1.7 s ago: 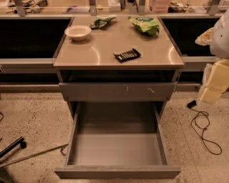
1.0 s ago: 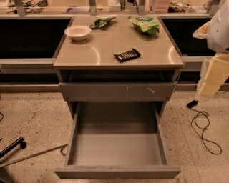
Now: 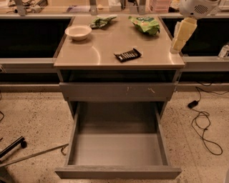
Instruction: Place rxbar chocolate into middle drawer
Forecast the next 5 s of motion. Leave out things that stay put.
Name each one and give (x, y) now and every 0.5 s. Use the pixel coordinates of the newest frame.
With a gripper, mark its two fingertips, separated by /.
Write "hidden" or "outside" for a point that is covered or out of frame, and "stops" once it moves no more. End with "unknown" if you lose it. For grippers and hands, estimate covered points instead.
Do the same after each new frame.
robot gripper with yellow fingers: (174, 53)/(170, 7) (169, 52)/(165, 7) (158, 52)/(153, 10) (147, 54)/(140, 15) (143, 56)/(135, 19) (142, 57)/(134, 21) (140, 59)/(131, 25) (138, 61)/(129, 29) (136, 63)/(127, 31) (134, 65)/(125, 34) (133, 67)/(124, 37)

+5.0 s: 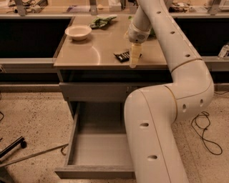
robot gripper with yellow fingers: (133, 67)/(124, 37) (131, 69)/(123, 39) (130, 70)/(122, 41) (127, 71)/(122, 43) (126, 71)/(122, 44) (127, 70)/(125, 42) (132, 67)/(130, 40) (134, 70)/(131, 42) (134, 70)/(130, 42) (133, 69)/(129, 41) (134, 68)/(130, 40)

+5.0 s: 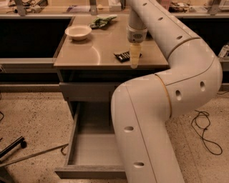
robot gripper with yellow fingers: (134, 68)/(130, 40) (131, 68)/(127, 41) (130, 69)/(126, 42) (129, 69)/(125, 43) (126, 71)/(124, 45) (126, 70)/(124, 45) (126, 69)/(124, 45) (126, 69)/(124, 45) (126, 69)/(125, 45) (126, 68)/(125, 47) (126, 67)/(126, 55)

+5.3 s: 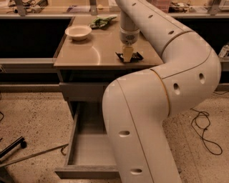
black rxbar chocolate bar: (130, 57) (130, 58) (131, 55) (133, 57) (131, 75) (128, 90) (128, 92) (128, 108) (127, 115) (127, 124) (127, 142)
robot gripper with yellow fingers: (127, 62)/(127, 54) (127, 63)/(127, 55) (128, 60)/(128, 52) (129, 61)/(130, 54) (128, 79)/(129, 72) (125, 93)/(126, 86) (125, 95)/(127, 89) (125, 111)/(126, 105) (123, 117)/(125, 112) (123, 126)/(125, 120) (123, 144)/(125, 138)

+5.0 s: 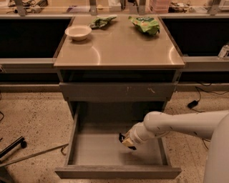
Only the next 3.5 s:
black rxbar chocolate bar: (127, 142) (122, 147) (122, 148) (119, 150) (117, 153) stops
robot gripper with yellow fingers: (123, 144)/(125, 138) (119, 149)/(120, 143) (119, 149)/(120, 143) (117, 152)/(121, 141) (116, 154)/(121, 138) (117, 157)/(125, 133) (118, 159)/(129, 129) (122, 157)/(133, 125)

